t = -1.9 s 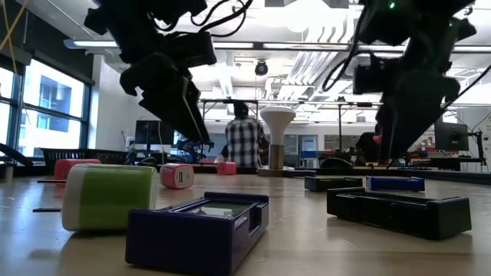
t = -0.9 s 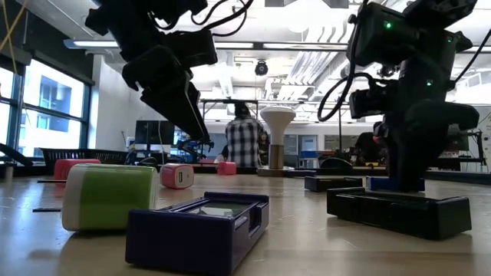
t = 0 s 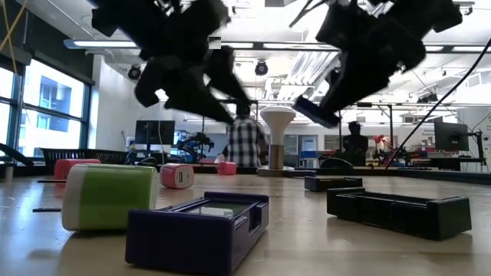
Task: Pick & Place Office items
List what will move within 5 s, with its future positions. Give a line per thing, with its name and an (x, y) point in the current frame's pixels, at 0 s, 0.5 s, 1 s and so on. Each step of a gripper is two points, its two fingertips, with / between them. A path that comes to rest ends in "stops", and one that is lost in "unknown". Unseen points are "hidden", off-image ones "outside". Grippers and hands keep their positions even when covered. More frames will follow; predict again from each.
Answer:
blue rectangular case: (316, 112) (313, 99) (311, 91) (313, 92) (314, 93) (300, 103) (223, 120) (164, 128) (119, 133) (101, 136) (100, 137)
robot's left gripper: (251, 105)/(234, 122) (296, 56)/(277, 100) (303, 60)/(290, 101) (299, 72)/(294, 88) (296, 81)/(293, 92) (283, 95)/(282, 102) (208, 115)/(208, 121) (160, 119)/(159, 124) (109, 122)/(107, 126) (92, 128)/(91, 131) (101, 128)/(101, 131)
robot's right gripper: (314, 115)/(310, 118) (309, 97)/(303, 103) (309, 94)/(303, 101) (309, 94)/(303, 101) (313, 85)/(299, 104) (305, 96)/(300, 105) (316, 85)/(311, 99) (321, 84)/(313, 98) stops

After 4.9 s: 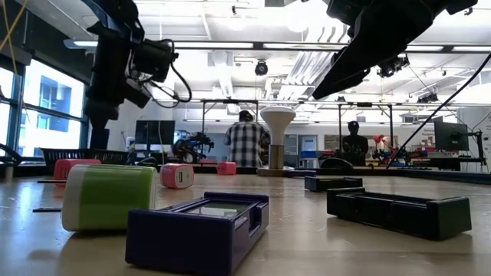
robot's left gripper: (98, 129)/(97, 132) (98, 129)/(99, 132) (93, 129)/(94, 132) (92, 129)/(93, 132) (93, 128)/(94, 134) (94, 128)/(94, 134) (82, 126)/(85, 126) (93, 119)/(101, 114) (95, 117)/(107, 113) (89, 127)/(108, 125) (68, 141)/(90, 139)

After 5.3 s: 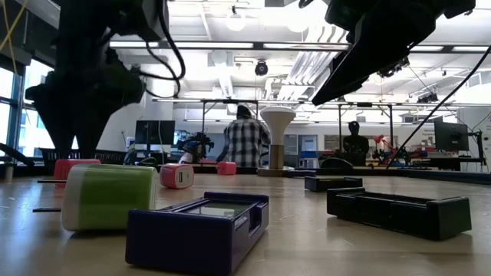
pink dual-port USB charger: (77, 173) (77, 173) (77, 173) (77, 173) (88, 170) (113, 163) (189, 97) (265, 31) (276, 4) (277, 2) hidden
robot's left gripper: (62, 156)/(84, 158) (62, 174)/(82, 181) (64, 175)/(84, 181) (66, 175)/(81, 180) (70, 176)/(80, 180) (109, 166)/(117, 168) (213, 106)/(218, 99) (272, 40)/(275, 27) (283, 12)/outside (284, 9)/outside outside
robot's right gripper: (324, 89)/(313, 104) (324, 89)/(313, 104) (324, 89)/(313, 104) (325, 88)/(313, 104) (325, 88)/(313, 104) (321, 85)/(310, 101) (301, 54)/(293, 79) (293, 33)/(283, 62) outside/(270, 31) outside/(268, 24) outside/(266, 16)

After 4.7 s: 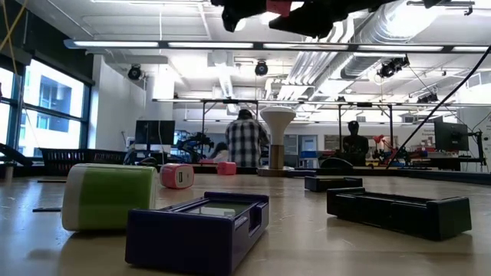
pink dual-port USB charger: (278, 1) hidden hidden hidden hidden hidden hidden (288, 96) (272, 176) stops
black rectangular case: (333, 184) (333, 184) (333, 184) (333, 184) (333, 184) (333, 184) (333, 184) (340, 185) (351, 186) stops
robot's left gripper: (286, 5)/outside outside outside outside outside outside outside outside (269, 14)/outside (248, 54)/(251, 27) (256, 118)/(259, 102)
robot's right gripper: outside/(268, 25) outside/(265, 5) outside outside outside outside outside outside (273, 21)/(273, 24) (290, 56)/(288, 64) (293, 66)/(292, 72)

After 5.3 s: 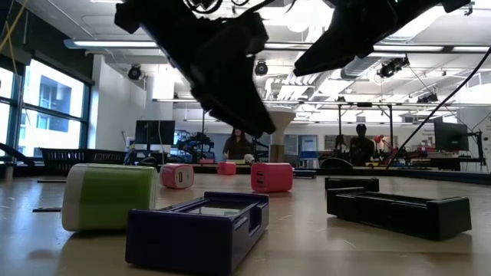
pink dual-port USB charger: (272, 177) (272, 177) (271, 177) (271, 177) (253, 172) (249, 55) (252, 29) (261, 15) (267, 12) (265, 15) (264, 15)
robot's left gripper: (259, 137)/(272, 133) (259, 166)/(278, 168) (258, 186)/(278, 194) (260, 191)/(274, 198) (251, 179)/(257, 183) (249, 68)/(254, 64) (256, 42)/(260, 36) (265, 31)/(268, 21) (270, 26)/(273, 16) stops
robot's right gripper: (294, 67)/(294, 75) (298, 72)/(298, 81) (301, 73)/(301, 82) (303, 75)/(303, 85) (306, 74)/(304, 85) (297, 57)/(295, 72) (276, 18)/(276, 32) outside/(267, 9) (265, 0)/(262, 18) (265, 6)/(263, 20) (265, 7)/(262, 17)

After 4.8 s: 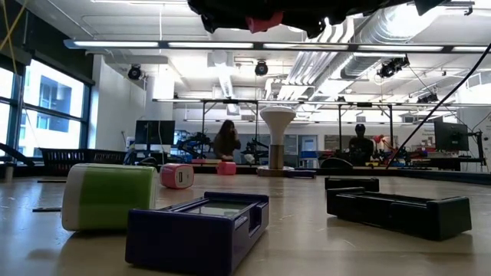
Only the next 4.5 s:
pink dual-port USB charger: (264, 15) (264, 16) (268, 24) (294, 41) hidden hidden hidden hidden hidden hidden
robot's left gripper: (269, 26)/(272, 17) (268, 29)/(272, 18) (266, 28)/(271, 18) (257, 27)/(262, 16) (244, 37)/(249, 21) (240, 41)/(247, 24) (240, 45)/(246, 30) (239, 47)/(246, 32) (237, 49)/(244, 34) (224, 63)/(227, 54)
robot's right gripper: (264, 7)/(262, 16) (265, 8)/(263, 18) (268, 21)/(267, 29) (288, 39)/(288, 44) outside outside outside outside outside outside

